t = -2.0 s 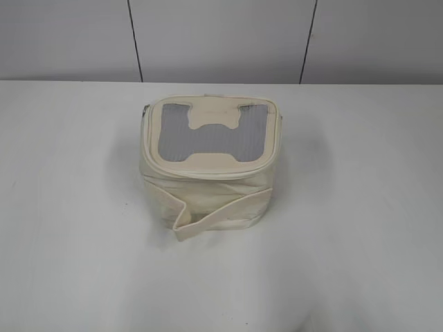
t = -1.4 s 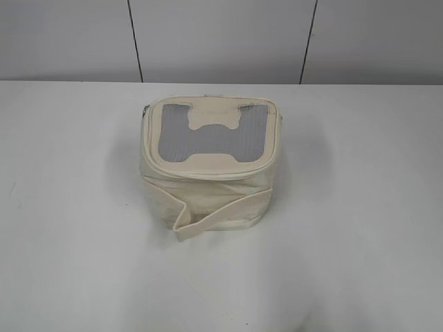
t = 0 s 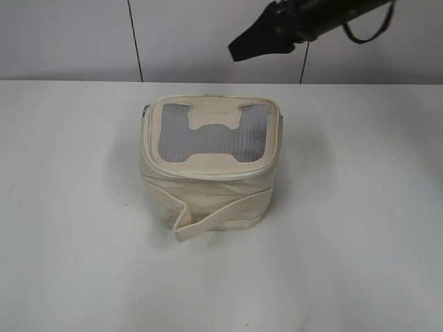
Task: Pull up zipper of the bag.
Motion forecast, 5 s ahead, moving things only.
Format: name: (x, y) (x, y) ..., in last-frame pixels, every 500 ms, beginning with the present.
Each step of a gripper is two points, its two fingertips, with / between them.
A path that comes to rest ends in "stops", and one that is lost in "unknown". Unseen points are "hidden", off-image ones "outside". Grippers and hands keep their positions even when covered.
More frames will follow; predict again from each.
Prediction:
metal ring zipper pull: (145, 111) (143, 111) (135, 111) (139, 115) (139, 114) (140, 112) (142, 107) (144, 107) (144, 107) (133, 112) (125, 140)
metal ring zipper pull: (282, 123) (282, 124) (282, 128) (282, 129) (282, 132) (282, 133) (282, 133) (282, 133) (282, 133) (282, 133) (281, 129)
left gripper: outside outside outside (77, 87)/(80, 76) (131, 126)/(135, 117) (138, 127)/(142, 119) (136, 125)/(140, 117) (144, 126)/(146, 115) (145, 120)/(146, 109) (129, 130)/(133, 122) (113, 162)/(119, 154)
right gripper: (229, 48)/(234, 59) (175, 88)/(181, 97) (172, 105)/(179, 113) stops

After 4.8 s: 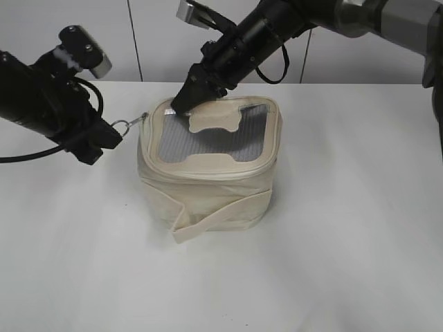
metal ring zipper pull: (127, 125) (126, 162) (208, 183) (214, 203) (212, 203) stops
left gripper: (116, 145)/(121, 138) (113, 186)/(119, 177) (204, 208)/(210, 199) (191, 244)/(199, 232) (201, 159)/(208, 148) (211, 80)/(218, 70) (221, 113)/(228, 105) (215, 115)/(223, 108) stops
right gripper: (171, 105)/(178, 113) (170, 106)/(177, 114) (173, 104)/(180, 113) (181, 93)/(187, 102) (242, 104)/(245, 114) (300, 115)/(300, 126) (296, 125)/(297, 136) (289, 134)/(290, 145) (280, 141)/(281, 155) (278, 127)/(280, 144) (279, 135)/(280, 150)

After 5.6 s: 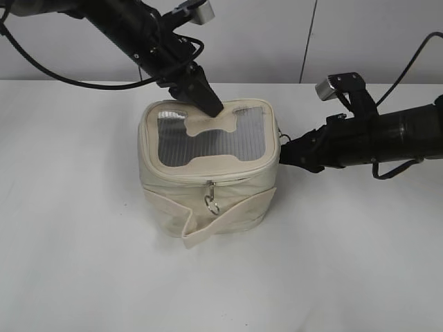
metal ring zipper pull: (284, 139) (289, 153) (286, 152) (283, 151) (283, 149) (283, 149) (287, 148) (294, 152) (280, 181) (218, 198) (218, 200)
right gripper: (280, 147)/(280, 161) (283, 165)/(285, 176) (282, 158)/(283, 169) (280, 151)/(281, 163) (280, 151)/(279, 166) (280, 149)/(280, 163) (281, 157)/(282, 170) (290, 167)/(292, 179) (277, 200)/(280, 212) (208, 221)/(212, 234) (209, 246)/(214, 260)

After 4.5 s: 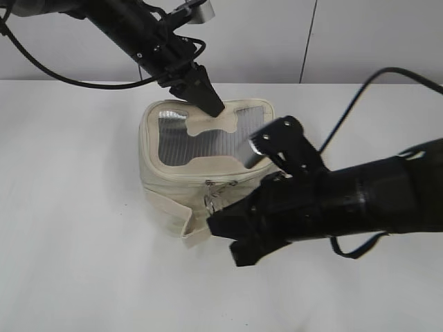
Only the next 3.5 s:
left gripper: (216, 116)/(224, 108) (219, 109)/(226, 101) (168, 46)/(174, 35) outside outside outside outside outside
right gripper: (208, 220)/(212, 233) (209, 245)/(214, 259) (318, 185)/(321, 199) outside outside outside outside outside

